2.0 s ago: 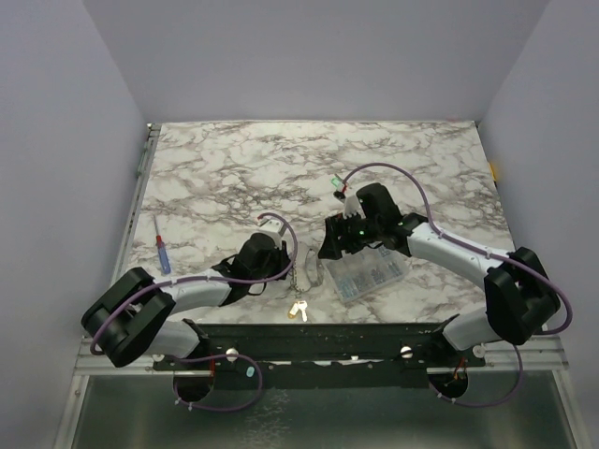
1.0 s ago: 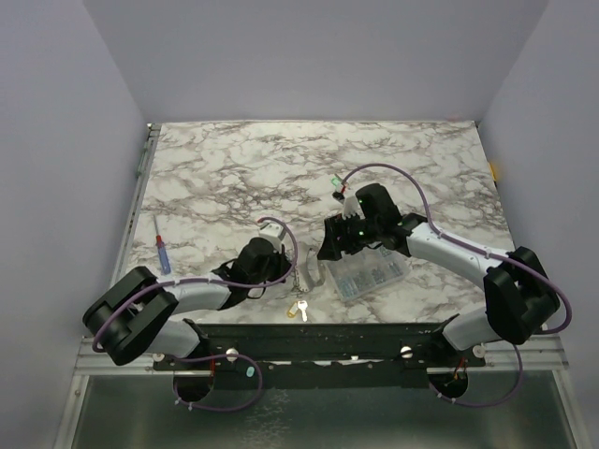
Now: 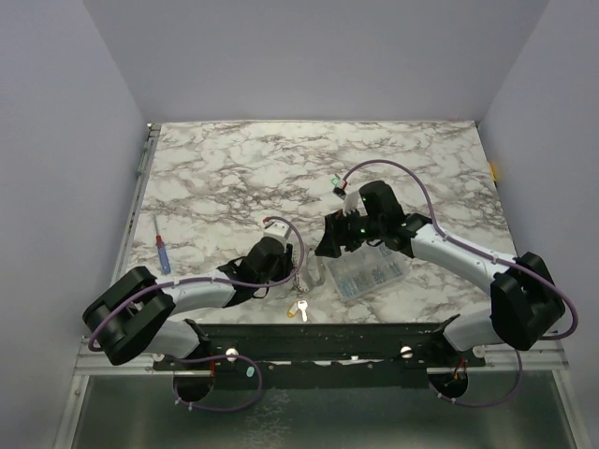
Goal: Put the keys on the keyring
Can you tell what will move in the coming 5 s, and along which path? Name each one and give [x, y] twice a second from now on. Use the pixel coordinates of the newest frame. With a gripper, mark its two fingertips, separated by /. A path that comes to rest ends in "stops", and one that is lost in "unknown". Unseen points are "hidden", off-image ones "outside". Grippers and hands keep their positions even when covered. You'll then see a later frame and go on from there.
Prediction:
metal keyring plate with rings: [308, 267] [310, 265] [311, 265] [311, 264] [312, 264] [312, 264] [312, 264] [311, 265] [308, 266] [309, 247] [313, 227]
key with yellow tag: [299, 310] [298, 307] [298, 305] [299, 303] [300, 301] [300, 300] [300, 299] [302, 297] [309, 296] [314, 282] [318, 268]
key with blue tag: hidden hidden hidden hidden hidden [288, 255] [286, 254] [284, 258] [285, 266] [296, 241] [303, 223]
robot's left gripper: [282, 261]/[292, 264] [288, 262]/[294, 264] [289, 260]/[300, 262] [294, 262]/[294, 262] [283, 244]/[295, 247] [241, 224]/[267, 229] [230, 225]/[257, 229] [229, 225]/[256, 229] [230, 226]/[256, 231] [262, 229]/[279, 238] [288, 244]/[297, 252]
robot's right gripper: [316, 251]/[331, 243] [316, 251]/[330, 243] [316, 252]/[330, 243] [317, 250]/[332, 242] [312, 257]/[327, 250] [295, 266]/[317, 260] [294, 265]/[317, 256] [299, 264]/[308, 260] [300, 267]/[309, 261] [290, 251]/[297, 243] [304, 229]/[312, 221]

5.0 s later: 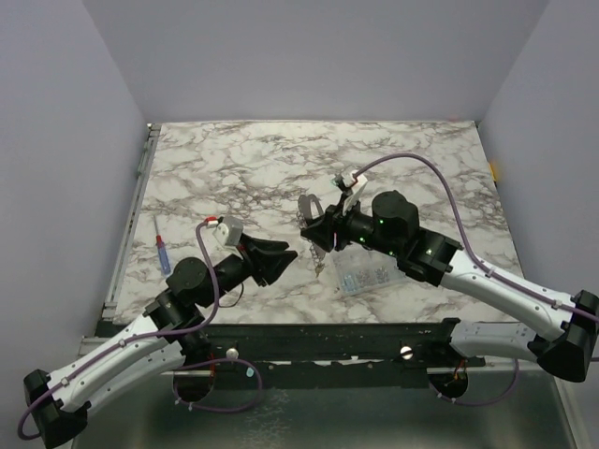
metal keyring plate with rings: [313, 226] [309, 231] [306, 236] [303, 241] [301, 244] stops
key with yellow tag: [318, 268] [316, 273] [314, 279] [312, 285] stops
key with blue tag: [303, 223] [296, 229] [289, 234] [282, 240] stops
robot's left gripper: [288, 244]/[297, 252] [288, 245]/[293, 254] [295, 250]/[298, 259] [294, 254]/[297, 264] [295, 254]/[297, 261] [295, 254]/[297, 259] [294, 252]/[297, 260] [287, 253]/[289, 261] [289, 252]/[291, 259] [289, 250]/[291, 257] [294, 249]/[295, 255]
robot's right gripper: [304, 229]/[312, 221] [306, 228]/[313, 220] [300, 232]/[305, 224] [297, 240]/[301, 232] [295, 248]/[298, 239] [293, 249]/[296, 240] [292, 249]/[295, 240] [292, 250]/[294, 241] [292, 250]/[294, 241] [293, 246]/[295, 237] [291, 244]/[294, 235]

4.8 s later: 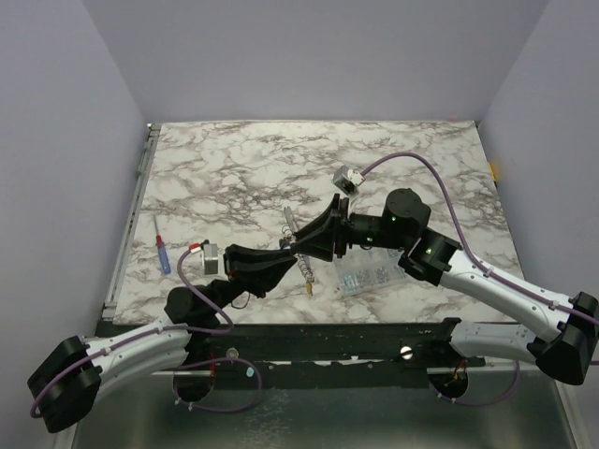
metal keyring plate with rings: [297, 244] [297, 244] [296, 243] [295, 242] [295, 240] [295, 227] [298, 235] [301, 241] [301, 243] stops
key with yellow tag: [309, 289] [308, 287] [308, 283] [306, 288] [307, 283] [306, 275] [319, 269] [323, 267] [319, 272] [319, 276] [317, 277]
key with blue tag: [285, 243] [284, 243] [284, 242] [281, 241] [282, 240] [293, 226] hidden hidden hidden hidden hidden
robot's left gripper: [294, 250]/[295, 256] [289, 248]/[291, 254] [294, 249]/[295, 253] [291, 247]/[293, 251] [291, 247]/[292, 247] [298, 237]/[298, 237] [301, 234]/[301, 234] [301, 234]/[301, 234] [299, 234]/[299, 234] [299, 239]/[299, 239] [298, 239]/[298, 239]
robot's right gripper: [292, 245]/[295, 235] [291, 245]/[294, 236] [290, 244]/[293, 235] [289, 244]/[291, 235] [288, 243]/[290, 233] [286, 246]/[293, 225] [288, 237]/[305, 220] [299, 233]/[317, 213] [307, 230]/[315, 214] [309, 206]/[320, 194] [305, 235]/[311, 222]

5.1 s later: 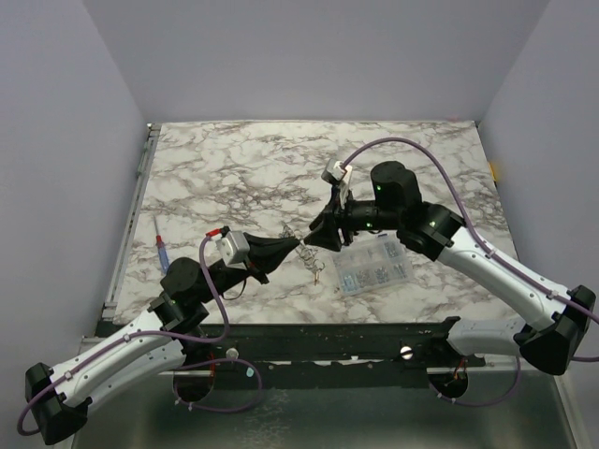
metal keyring plate with rings: [300, 247] [300, 248] [297, 246] [292, 243] [290, 234] stops
key with yellow tag: [316, 277] [300, 282] [307, 284] [319, 273] [312, 261] [309, 257] [306, 259] [308, 257] [310, 255] [303, 260] [300, 260]
robot's left gripper: [298, 239]/[298, 239] [298, 239]/[298, 239] [297, 239]/[297, 239] [290, 239]/[290, 239] [286, 227]/[286, 227] [286, 223]/[286, 223] stops
robot's right gripper: [305, 239]/[310, 226] [307, 244]/[311, 230] [308, 234]/[313, 216] [308, 234]/[313, 216] [299, 219]/[303, 202] [300, 217]/[308, 205] [303, 219]/[311, 207] [298, 219]/[305, 207] [293, 220]/[297, 210] stops

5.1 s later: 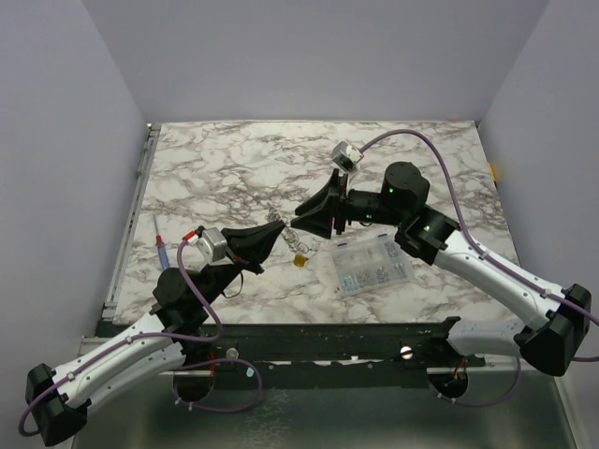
metal keyring plate with rings: [287, 232] [285, 232] [293, 235] [292, 236] [288, 235] [286, 235] [286, 235] [285, 235] [284, 239] [279, 257] [261, 301]
key with yellow tag: [299, 260] [297, 261] [304, 269] [302, 268] [298, 268] [298, 268] [297, 268] [297, 267] [298, 267] hidden [292, 331]
key with blue tag: hidden hidden [275, 223] [276, 221] [274, 220] hidden hidden hidden hidden hidden [246, 315]
robot's right gripper: [291, 222]/[295, 211] [299, 241]/[300, 223] [299, 228]/[301, 211] [289, 225]/[289, 214] [288, 228]/[288, 220] [287, 224]/[286, 216] [286, 222]/[285, 217] [285, 224]/[284, 220] [284, 222]/[284, 222] [288, 223]/[288, 223] [295, 218]/[295, 218]

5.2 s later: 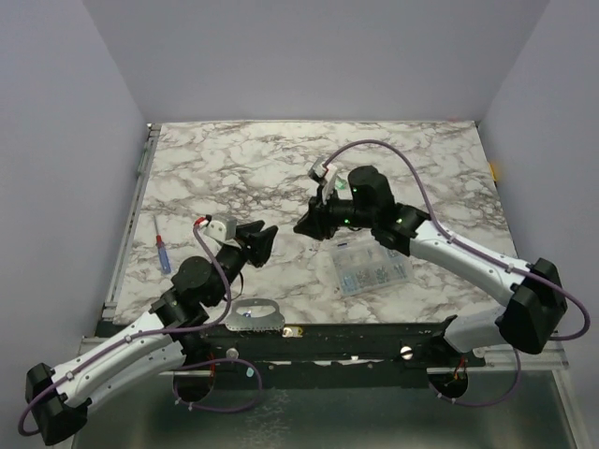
metal keyring plate with rings: [255, 316] [255, 316] [255, 316] [255, 316] [255, 316] [255, 316] [256, 316] [256, 316] [259, 314] [268, 296] [277, 277]
key with yellow tag: [292, 331] [292, 331] [292, 331] [292, 331] [292, 331] [292, 331] [293, 331] [293, 331] [293, 331] [286, 325] [279, 317]
robot's left gripper: [264, 221]/[277, 226] [255, 269]/[270, 266] [252, 284]/[262, 278] [252, 289]/[260, 283] [252, 292]/[260, 286] [250, 297]/[256, 293] [253, 298]/[257, 296] [255, 298]/[267, 290] [254, 303]/[269, 293] [263, 282]/[277, 273] [280, 249]/[296, 242]
robot's right gripper: [294, 229]/[298, 223] [308, 231]/[319, 227] [328, 214]/[328, 214] [344, 222]/[344, 222] [340, 221]/[340, 221] [337, 220]/[337, 220] [321, 218]/[347, 220] [319, 220]/[349, 221] [317, 219]/[350, 221] [317, 219]/[349, 220] [328, 216]/[361, 215]

